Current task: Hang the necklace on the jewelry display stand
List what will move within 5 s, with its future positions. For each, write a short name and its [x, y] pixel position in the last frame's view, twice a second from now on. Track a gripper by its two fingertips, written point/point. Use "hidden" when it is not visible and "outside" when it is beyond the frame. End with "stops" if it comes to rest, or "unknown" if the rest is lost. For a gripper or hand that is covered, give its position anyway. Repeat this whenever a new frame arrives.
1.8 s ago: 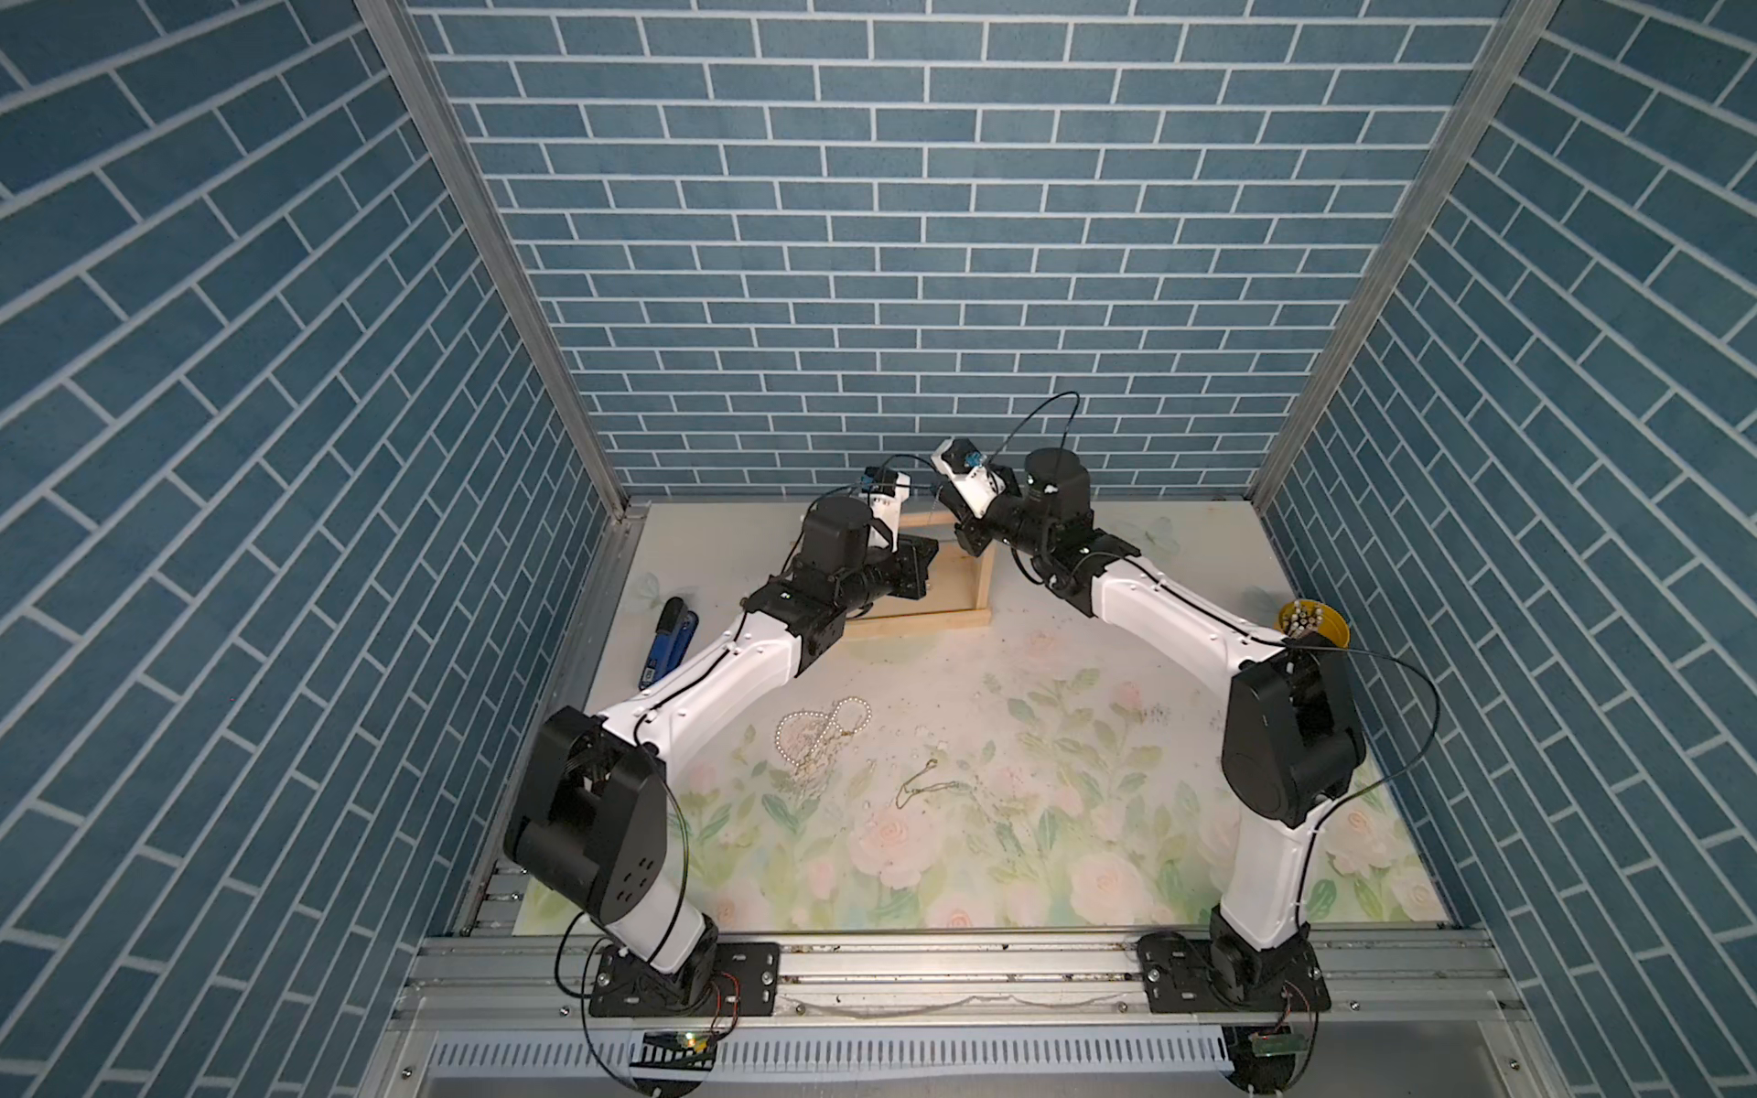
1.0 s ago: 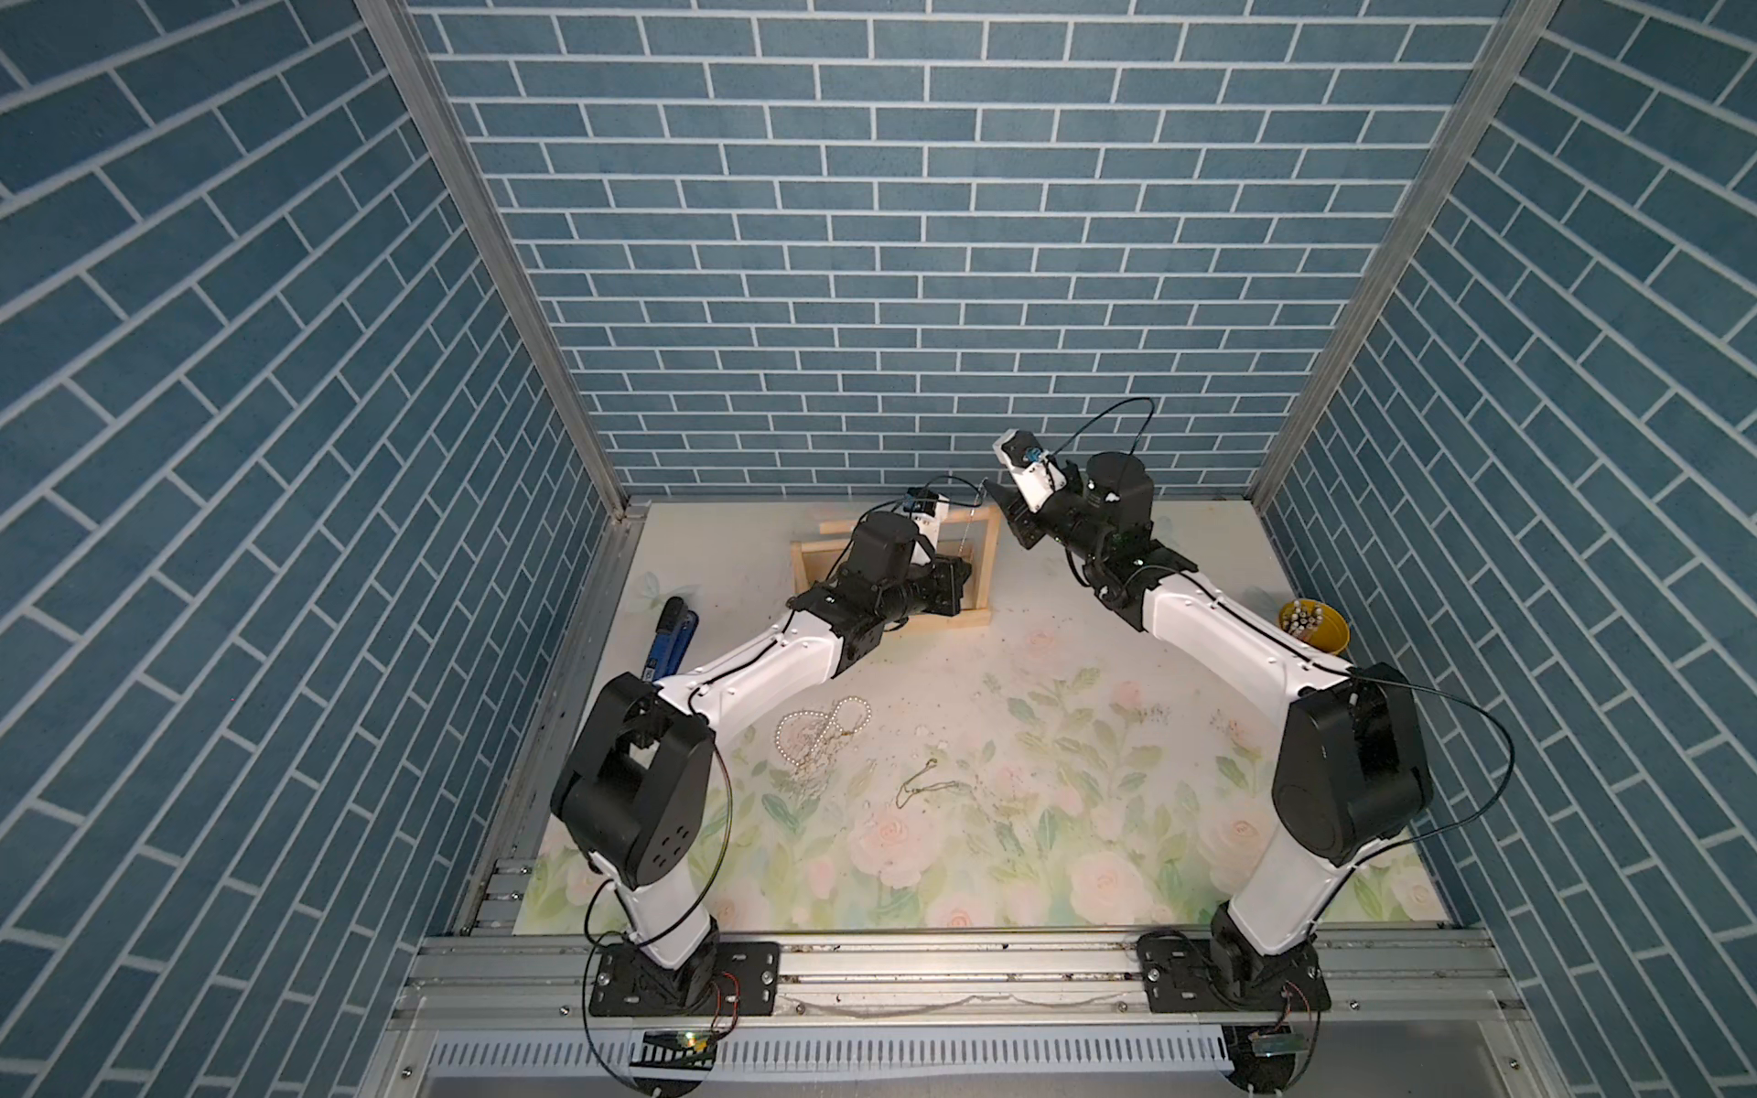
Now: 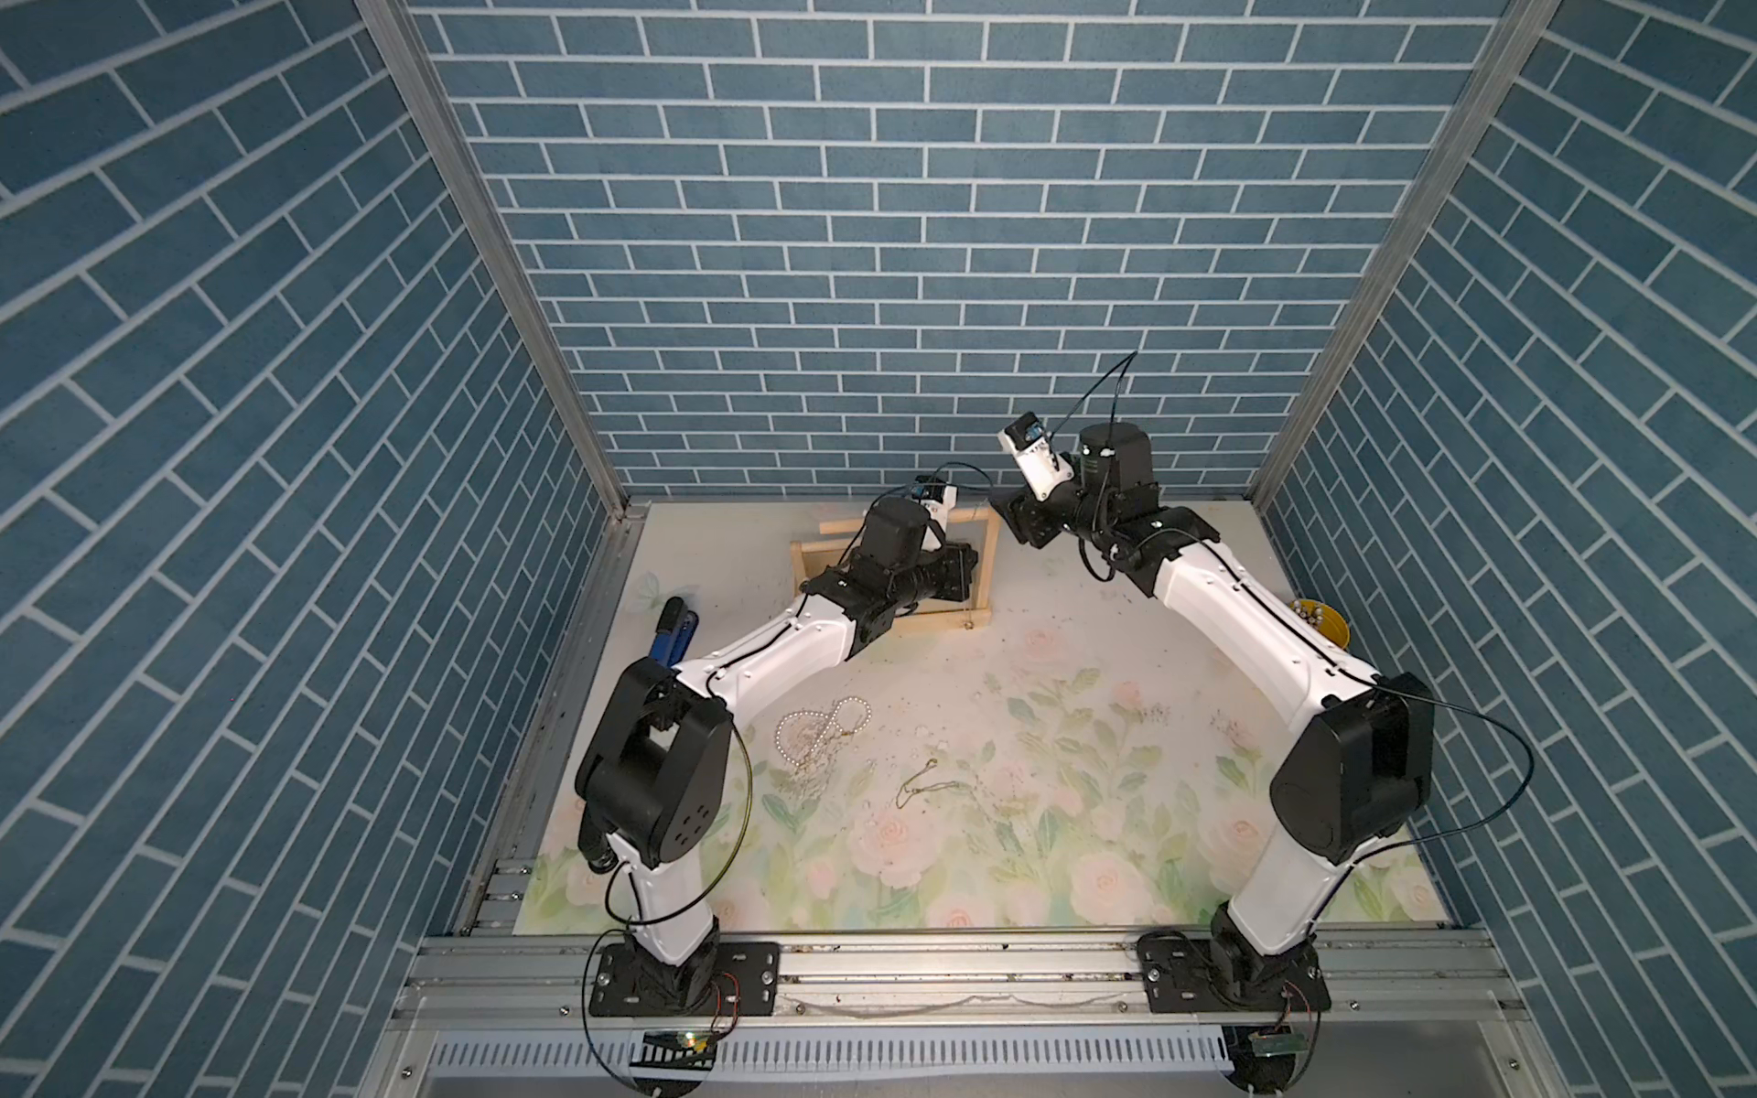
robot's left gripper: [976, 556]/[976, 556] [970, 556]/[985, 557] [964, 559]/[981, 561] [939, 557]/[959, 560] [861, 581]/[887, 584] [822, 606]/[851, 610] [809, 620]/[839, 624] [810, 622]/[839, 626] [811, 626]/[840, 630] [814, 629]/[843, 634] [785, 636]/[823, 638]
robot's right gripper: [991, 500]/[1025, 473] [1021, 518]/[1061, 494] [1032, 532]/[1074, 512] [1030, 557]/[1067, 541] [978, 598]/[998, 591] [956, 581]/[975, 578] [951, 560]/[952, 560] [948, 537]/[949, 537] [953, 524]/[954, 524] [947, 527]/[973, 528] [988, 558]/[1020, 559]

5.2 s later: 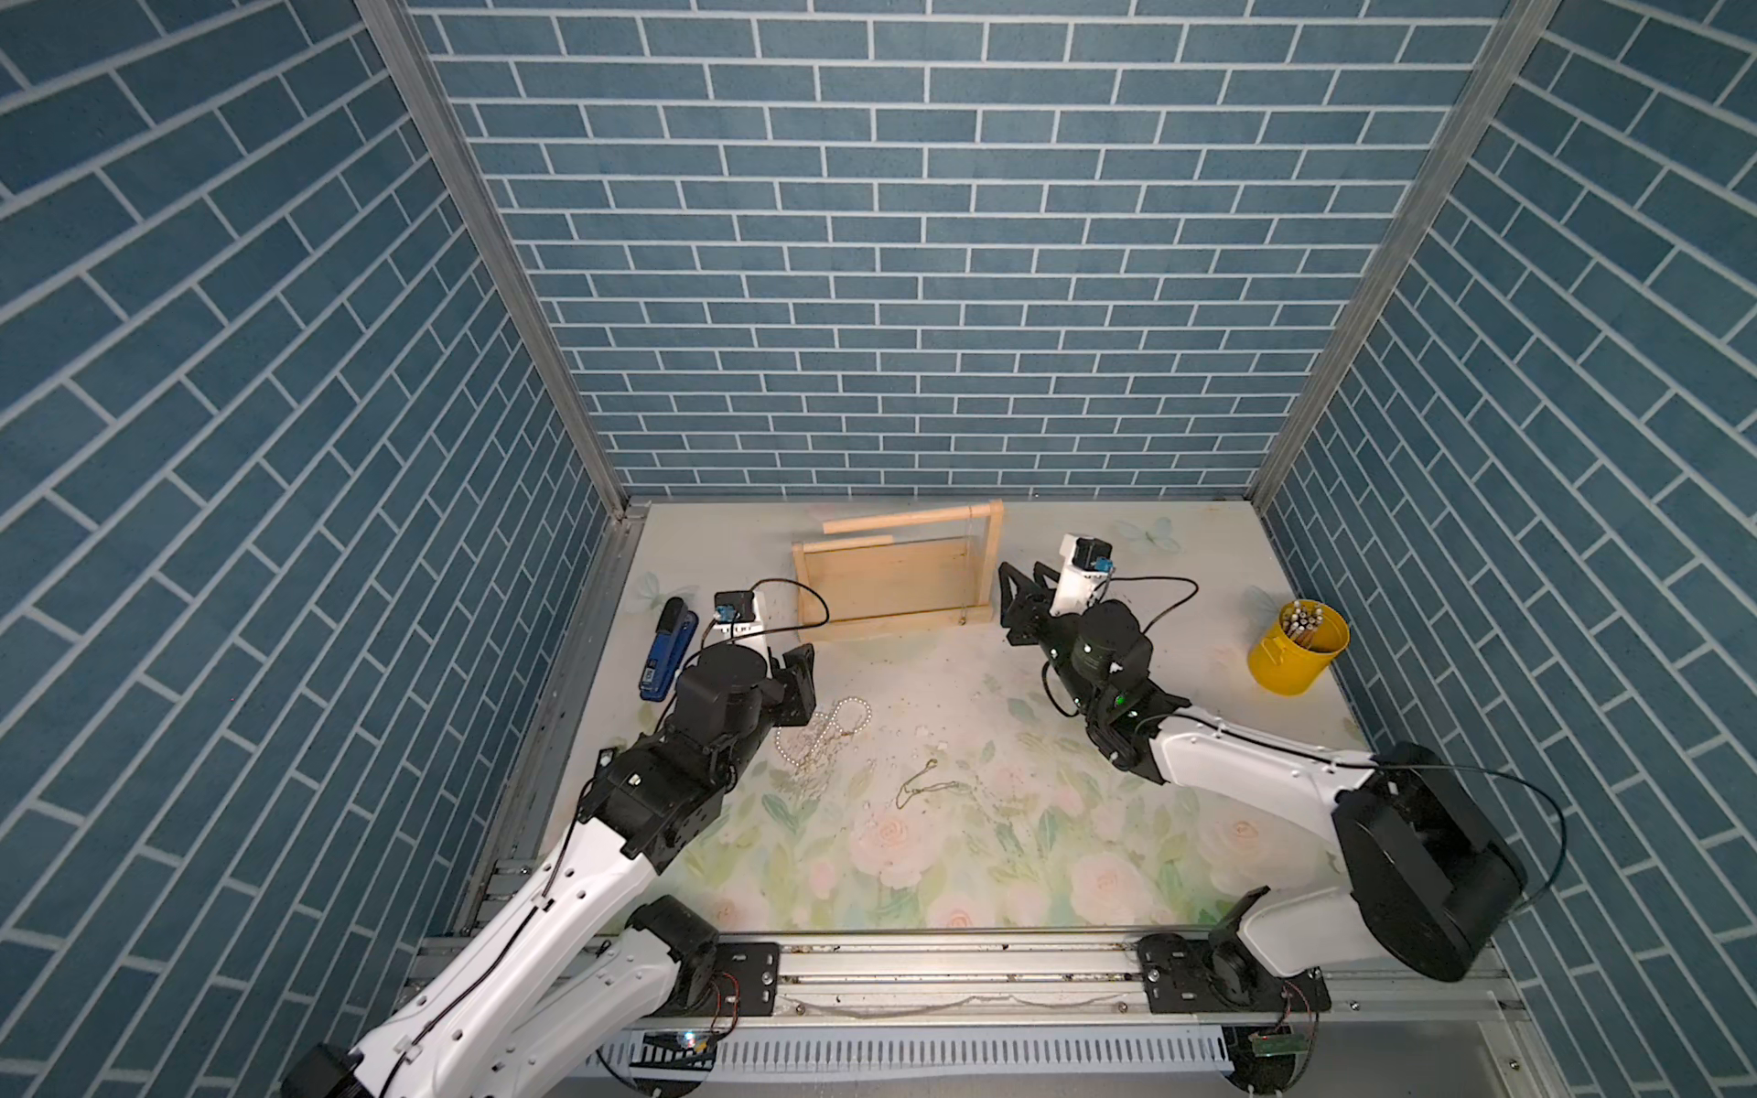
robot's left gripper: [772, 651]/[811, 650] [880, 675]/[913, 683] [947, 605]/[978, 615] [967, 575]/[978, 577] [968, 570]/[968, 570] [960, 543]/[968, 544] [941, 574]/[966, 576] [931, 585]/[959, 592] [890, 613]/[918, 624] [840, 650]/[872, 661] [826, 658]/[859, 668]
robot's right gripper: [1002, 567]/[1033, 567] [1035, 647]/[1071, 646] [1079, 665]/[1115, 669] [1077, 664]/[1111, 667] [1078, 667]/[1112, 670] [1079, 668]/[1112, 671] [1076, 669]/[1109, 671] [1028, 561]/[1058, 562] [1013, 506]/[1033, 508] [963, 537]/[979, 537] [974, 564]/[992, 565]

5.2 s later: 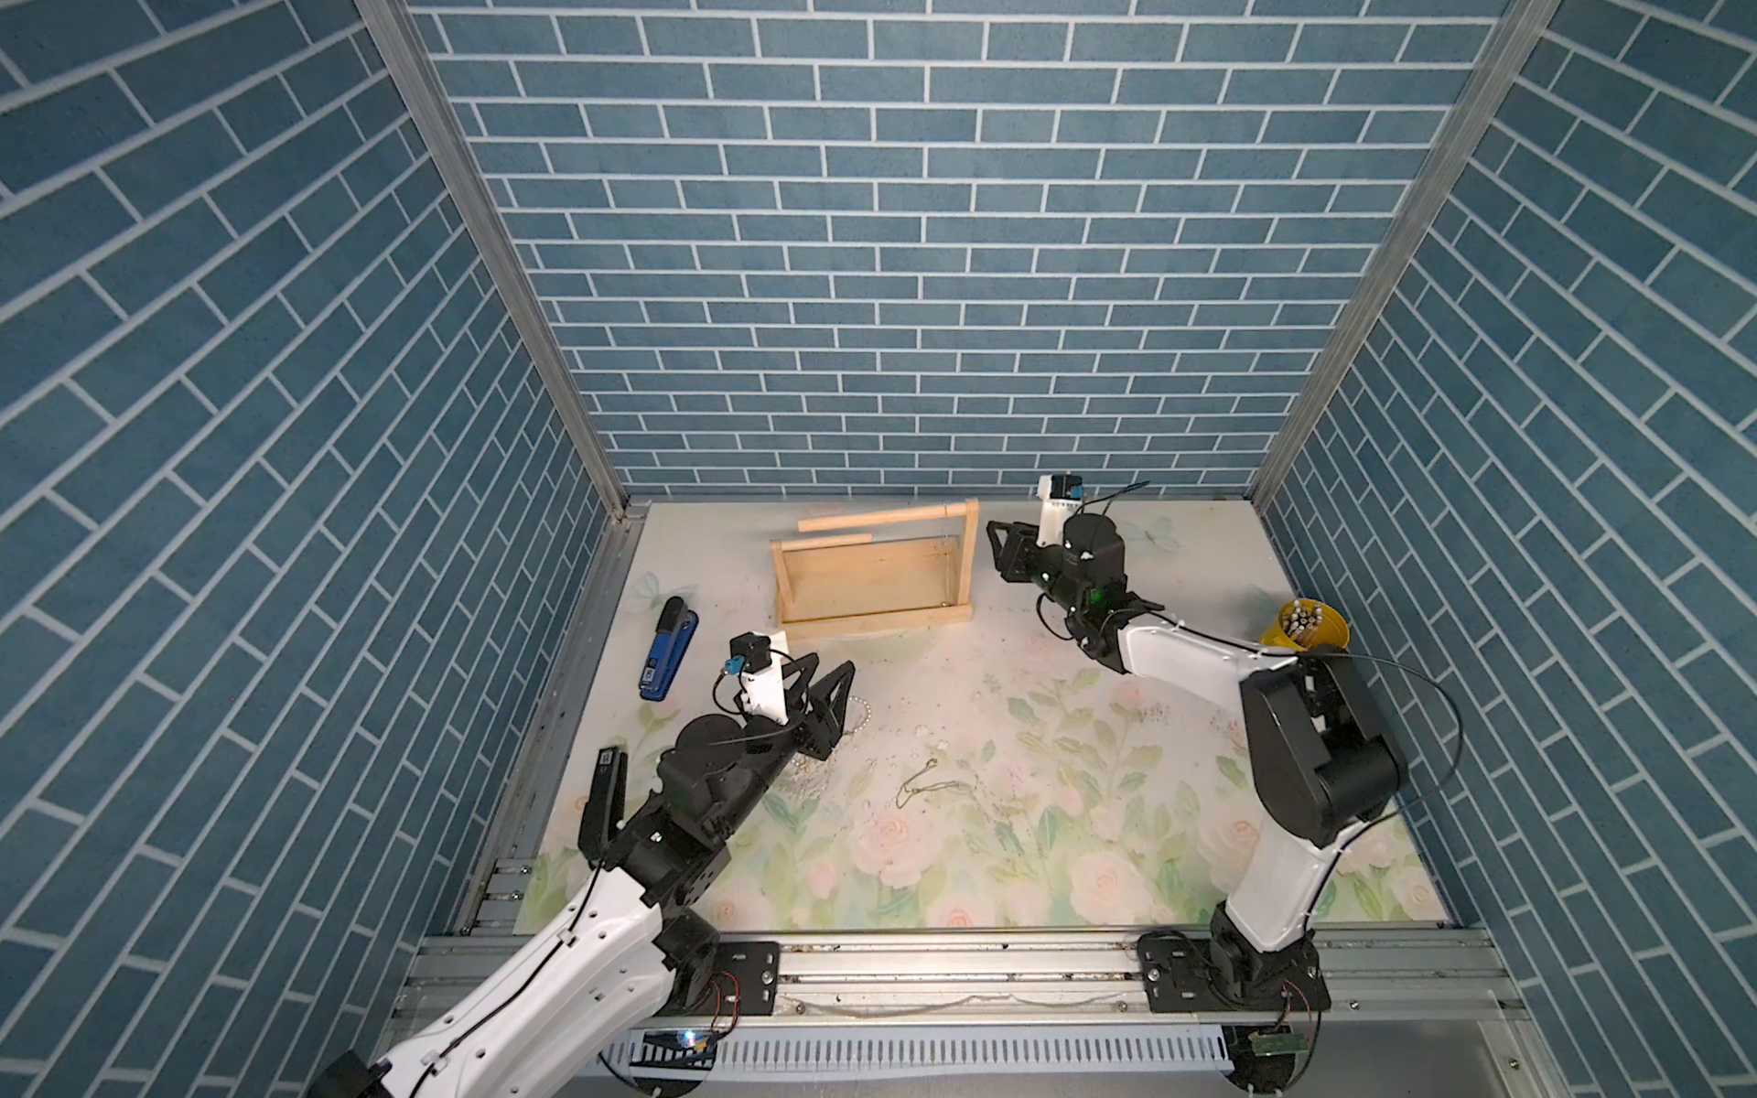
robot's left gripper: [818, 658]/[852, 667] [815, 658]/[849, 666] [804, 656]/[838, 666] [802, 660]/[836, 670] [803, 660]/[837, 670] [803, 661]/[837, 670] [803, 661]/[837, 670] [802, 661]/[837, 670] [776, 681]/[811, 677] [822, 711]/[843, 714] [821, 730]/[841, 732]
robot's right gripper: [986, 527]/[1009, 529] [940, 535]/[962, 534] [935, 533]/[949, 533] [943, 551]/[944, 551] [945, 560]/[947, 560] [946, 562]/[947, 562] [944, 574]/[946, 574] [931, 580]/[953, 580] [945, 581]/[970, 579] [967, 675]/[992, 671] [986, 693]/[1009, 688]

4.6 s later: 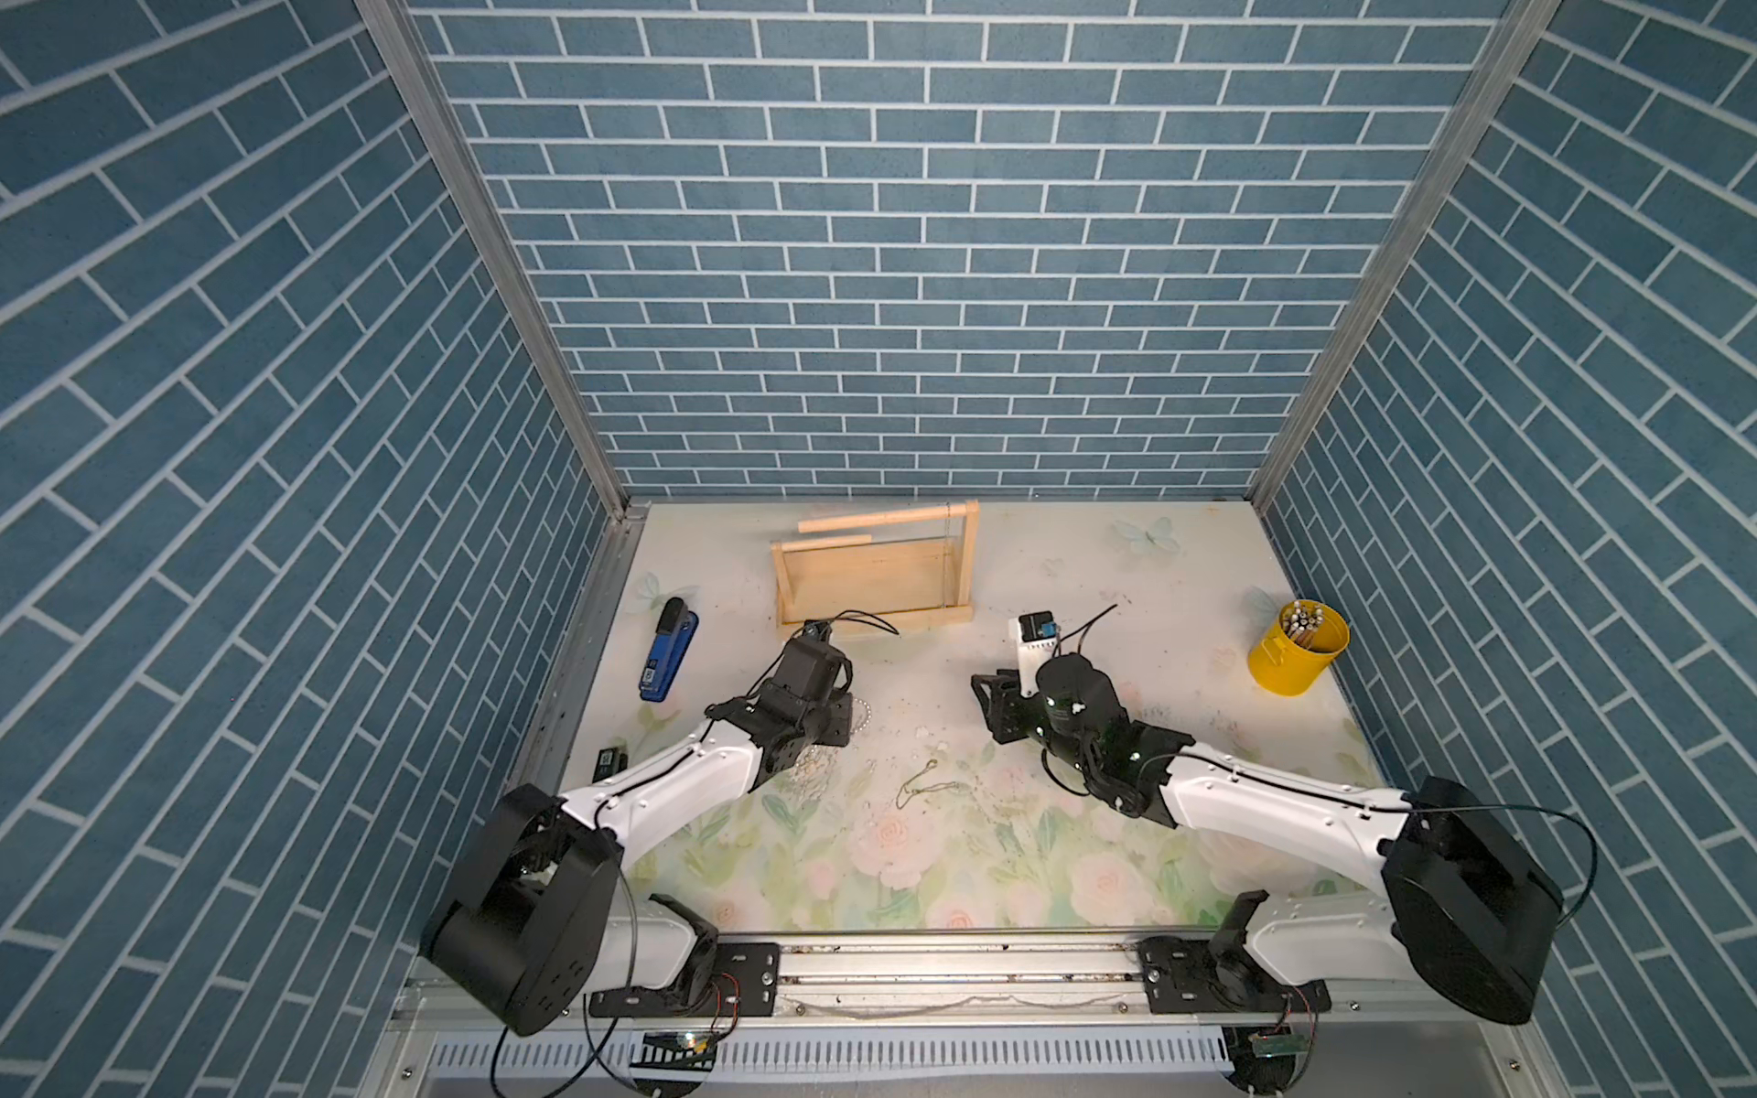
white pearl necklace: [821, 727] [821, 727] [826, 725] [834, 678] [832, 646] [811, 641] [791, 632] [783, 580] [796, 555] [832, 554] [881, 541]
robot's left gripper: [820, 703]/[840, 706] [821, 730]/[840, 732] [828, 714]/[831, 714] [828, 618]/[832, 619] [824, 599]/[828, 600] [799, 583]/[803, 583] [783, 586]/[787, 586] [766, 534]/[769, 534] [790, 518]/[793, 518] [820, 517]/[823, 517] [875, 514]/[878, 514]
robot's right gripper: [973, 680]/[996, 676] [986, 692]/[1009, 688] [999, 690]/[1023, 686] [994, 690]/[1017, 686] [944, 666]/[964, 658] [797, 594]/[814, 576] [778, 569]/[781, 566] [750, 508]/[754, 504] [785, 490]/[788, 487] [820, 489]/[824, 486] [873, 486]/[877, 483]

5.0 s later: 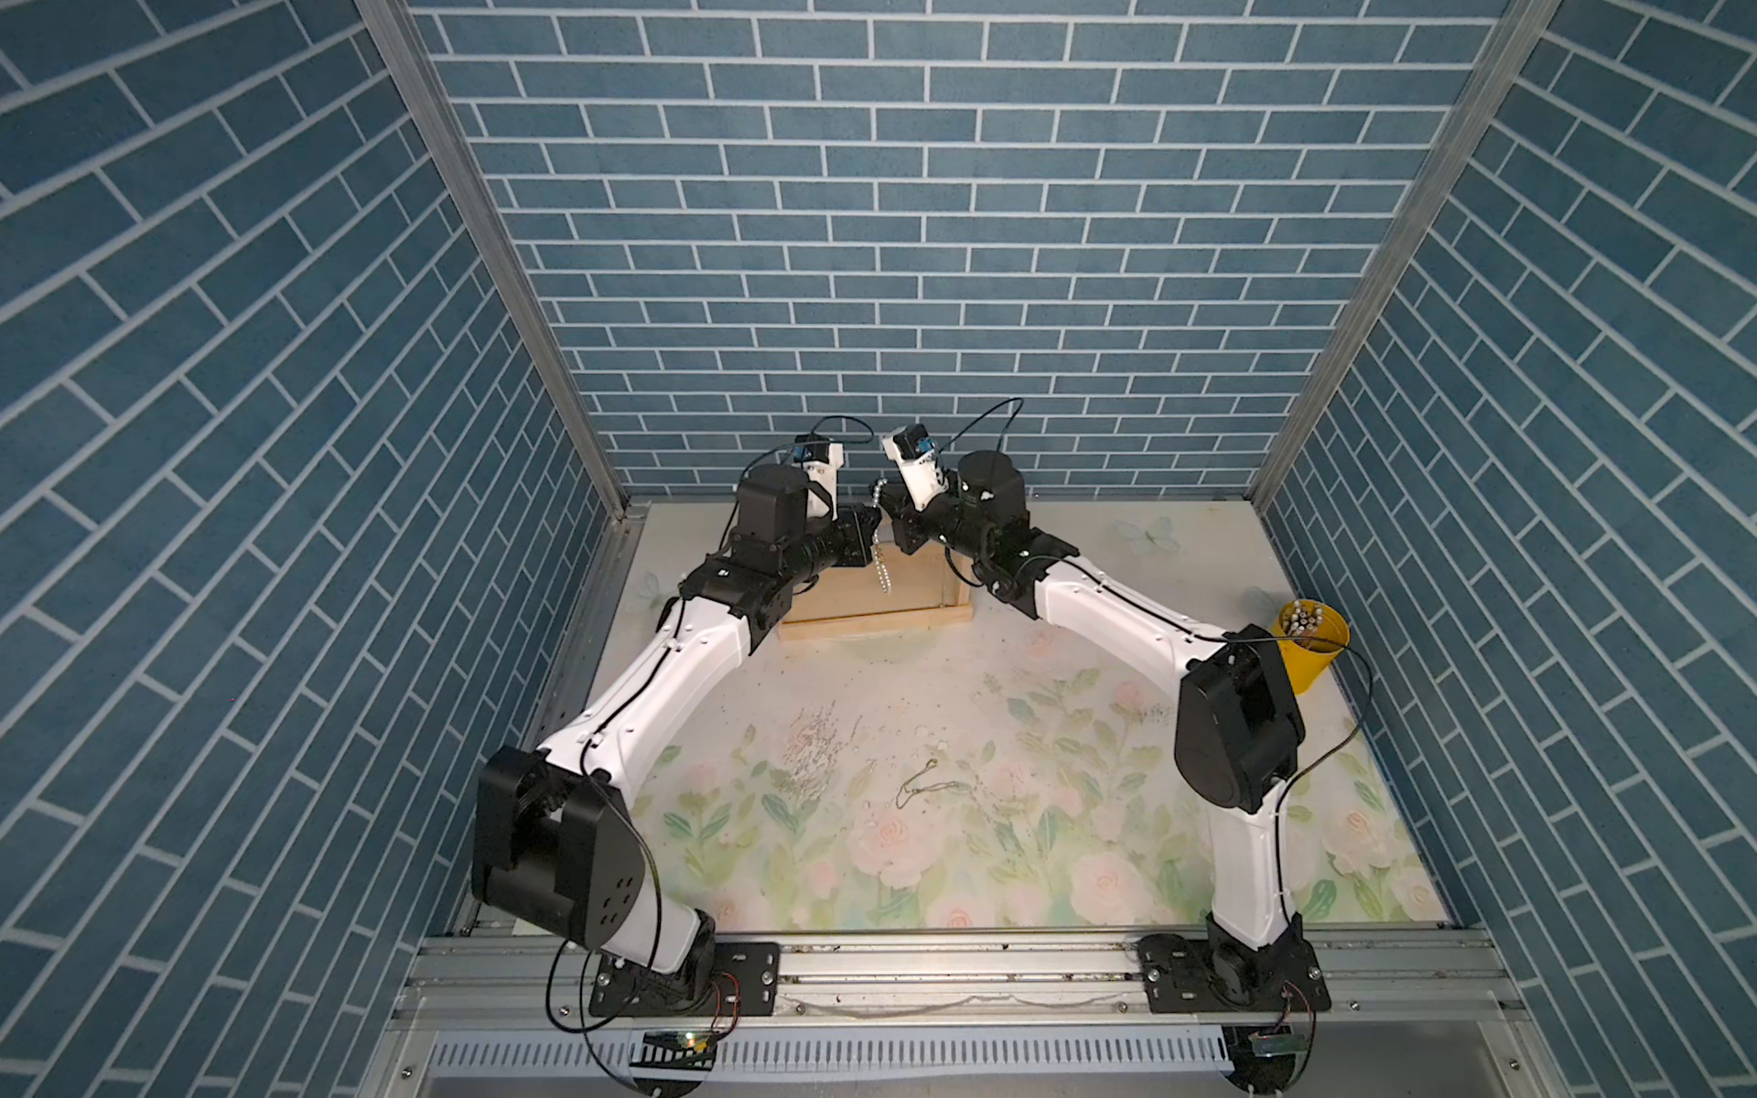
robot's left gripper: [875, 514]/[878, 514] [891, 526]/[894, 526] [902, 531]/[906, 530] [887, 530]/[909, 528] [840, 522]/[879, 522] [820, 676]/[854, 677] [819, 746]/[848, 745] [827, 760]/[856, 760] stops
robot's right gripper: [873, 486]/[877, 483] [910, 493]/[932, 480] [932, 505]/[960, 490] [963, 543]/[992, 531] [994, 635]/[1022, 625] [955, 716]/[974, 707] [898, 775]/[914, 762] [903, 782]/[919, 768] [906, 790]/[917, 780] [905, 792]/[916, 782] [926, 774]/[927, 773]

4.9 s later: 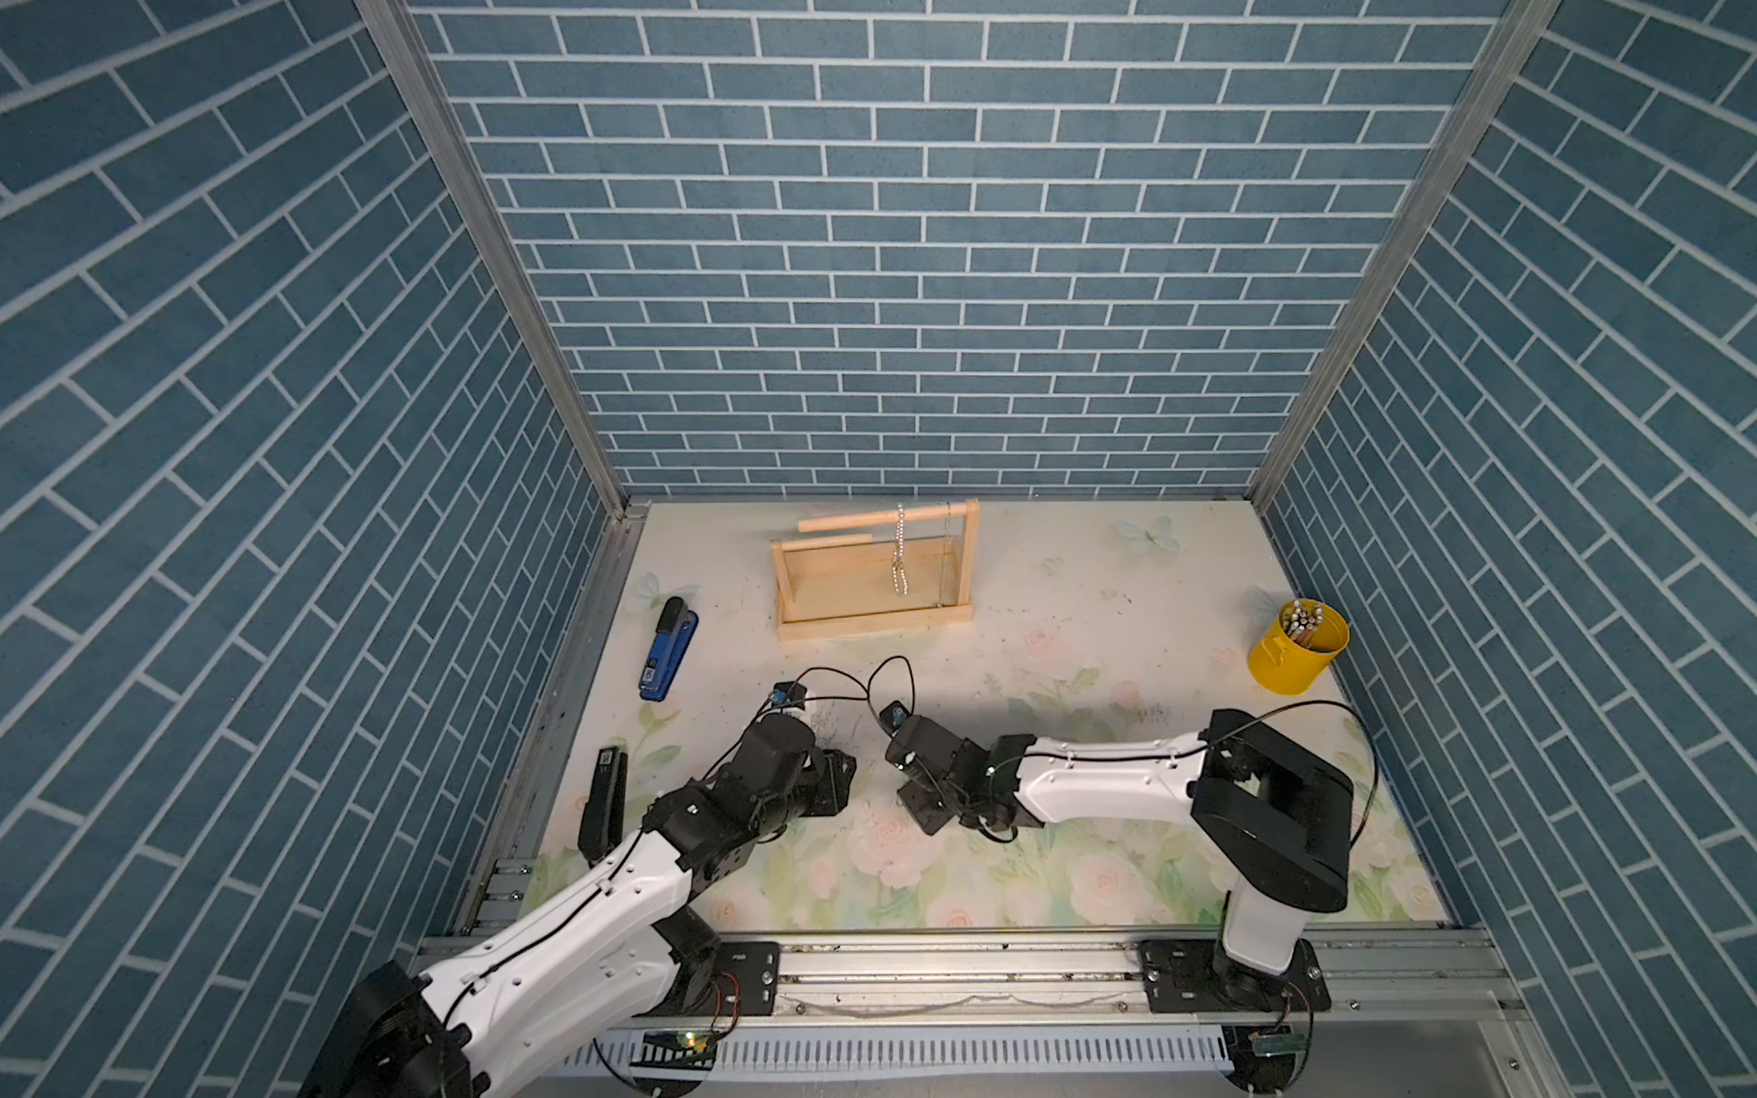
robot's left gripper: [825, 766]/[855, 765] [842, 769]/[866, 769] [889, 790]/[909, 796] [898, 778]/[911, 783] [897, 768]/[916, 774] [888, 781]/[904, 786] [890, 783]/[907, 789] [895, 784]/[896, 784] [912, 734]/[912, 734] [886, 744]/[887, 744] [858, 772]/[859, 772]
robot's right gripper: [919, 783]/[920, 782] [929, 760]/[930, 759] [1019, 757]/[1023, 756] [1034, 764]/[1039, 763] [1029, 764]/[1034, 763] [1028, 767]/[1034, 765] [1025, 767]/[1031, 766] [1024, 768]/[1030, 766] [979, 776]/[997, 769] [914, 763]/[927, 755] [916, 787]/[920, 785]

